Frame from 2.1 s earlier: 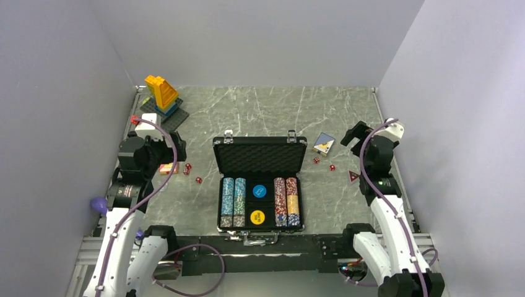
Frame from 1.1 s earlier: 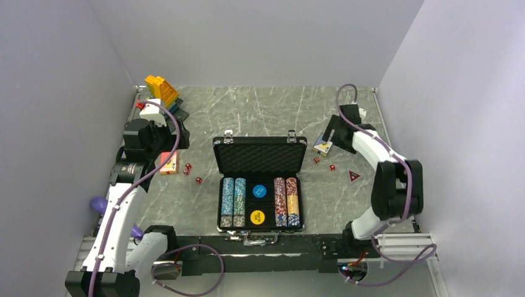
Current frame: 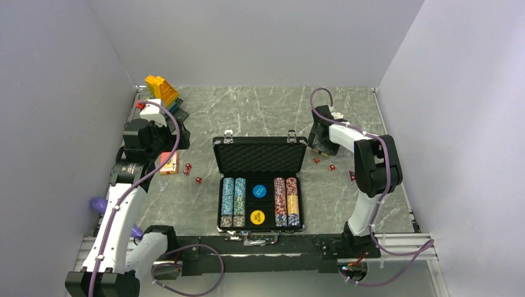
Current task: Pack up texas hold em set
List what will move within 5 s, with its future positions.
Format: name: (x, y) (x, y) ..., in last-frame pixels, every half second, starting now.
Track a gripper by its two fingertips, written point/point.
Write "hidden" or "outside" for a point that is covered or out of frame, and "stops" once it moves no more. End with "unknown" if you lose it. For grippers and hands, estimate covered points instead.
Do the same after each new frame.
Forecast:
blue card deck: (324, 144) (324, 144) hidden (278, 122) (246, 162) (244, 164) (244, 163) (242, 166) (236, 180) (249, 183) (253, 187)
left gripper: (186, 148)/(162, 150) (187, 147)/(163, 150) (191, 141)/(170, 146) (220, 135)/(201, 152) (236, 152)/(217, 162) (238, 158)/(230, 165) (239, 160)/(234, 165) (235, 166)/(231, 171) (234, 181)/(229, 186) (246, 183)/(241, 188) (251, 188)/(245, 192)
right gripper: (309, 146)/(331, 155) (313, 144)/(333, 152) (316, 132)/(331, 137) (280, 141)/(289, 127) (257, 175)/(259, 163) (251, 174)/(254, 163) (250, 175)/(255, 159) (264, 177)/(282, 137) (299, 123)/(317, 140) (303, 126)/(323, 143) (306, 126)/(324, 144)

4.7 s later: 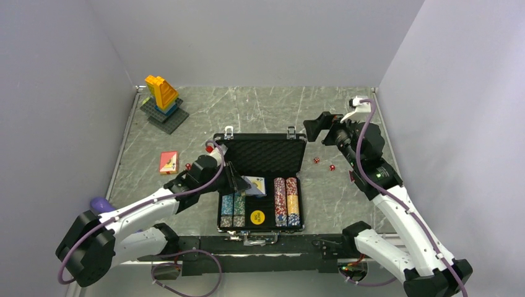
left gripper: (250, 186)/(244, 191) (252, 189)/(245, 193) (254, 191)/(245, 196) (254, 189)/(247, 197) (253, 190)/(250, 198) (255, 191)/(253, 200) (259, 192)/(257, 202) (261, 194)/(258, 204) (235, 182)/(230, 200) (199, 176)/(178, 181) (177, 162)/(153, 167)
right gripper: (305, 126)/(324, 144) (306, 126)/(325, 144) (308, 127)/(326, 146) (309, 128)/(326, 147) (309, 129)/(326, 148) (309, 129)/(327, 148) (310, 129)/(327, 149) (314, 133)/(331, 150) (318, 137)/(334, 152) (321, 145)/(335, 151) (323, 145)/(337, 149)

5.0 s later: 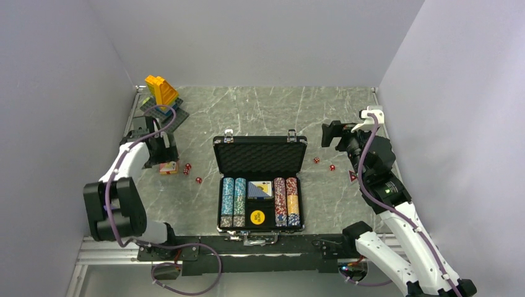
red card deck: (169, 162) (169, 162) (169, 162) (169, 162) (168, 159) hidden (186, 135) (227, 152) (260, 161) (262, 162) (264, 163)
left gripper: (176, 160)/(151, 166) (177, 161)/(153, 166) (178, 163)/(155, 166) (178, 163)/(158, 166) (177, 159)/(158, 162) (177, 155)/(158, 157) (187, 151)/(173, 148) (227, 163)/(219, 157) (258, 170)/(252, 162) (258, 170)/(252, 162) (257, 173)/(246, 145)
right gripper: (323, 145)/(337, 149) (322, 146)/(336, 150) (320, 147)/(335, 151) (320, 148)/(335, 151) (320, 147)/(336, 151) (319, 146)/(334, 150) (306, 135)/(329, 148) (286, 133)/(313, 147) (269, 145)/(290, 157) (265, 152)/(276, 162) (265, 157)/(272, 165)

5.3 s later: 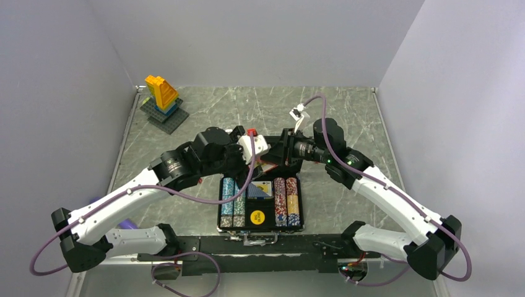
red card deck: (266, 164) (273, 186) (270, 198) (266, 207) (265, 209) stops
left gripper: (256, 176)/(240, 128) (222, 165)/(194, 144) (209, 158)/(179, 147) (202, 153)/(174, 146) stops
right gripper: (266, 158)/(273, 166) (273, 182)/(280, 189) (271, 195)/(278, 203) (266, 205)/(275, 212) (266, 207)/(274, 214) (264, 206)/(273, 215) (262, 206)/(271, 214) (263, 206)/(272, 214) (263, 204)/(271, 212) (263, 205)/(272, 213) (262, 208)/(272, 216)

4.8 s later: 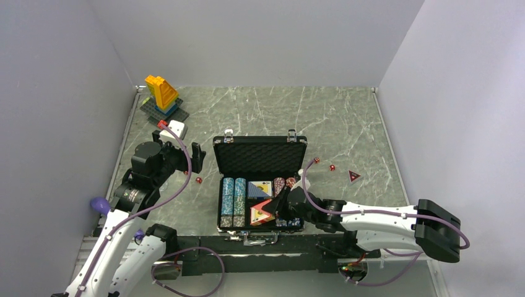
left gripper: (203, 153)/(175, 145) (203, 153)/(175, 145) (203, 153)/(175, 145) (203, 153)/(175, 145) (203, 153)/(175, 145) (203, 153)/(175, 145) (202, 153)/(174, 145) (198, 156)/(172, 151) (193, 160)/(169, 159) (190, 164)/(166, 165) (188, 165)/(165, 167)
right gripper: (262, 208)/(272, 216) (262, 208)/(272, 216) (259, 209)/(272, 217) (261, 208)/(269, 215) (263, 210)/(268, 216) (259, 212)/(264, 217) (257, 213)/(262, 218) (261, 203)/(269, 209) (267, 190)/(280, 196) (291, 153)/(306, 159) (332, 138)/(346, 144)

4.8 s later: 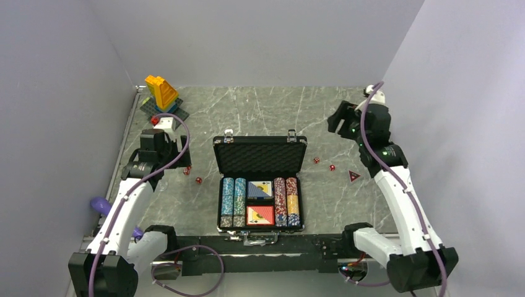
right gripper: (330, 130)/(345, 137) (336, 154)/(350, 161) (328, 167)/(342, 169) (328, 168)/(340, 168) (328, 169)/(337, 169) (329, 169)/(336, 169) (329, 168)/(336, 168) (326, 168)/(333, 168) (299, 188)/(304, 191) (270, 198)/(275, 200) (266, 201)/(272, 202)

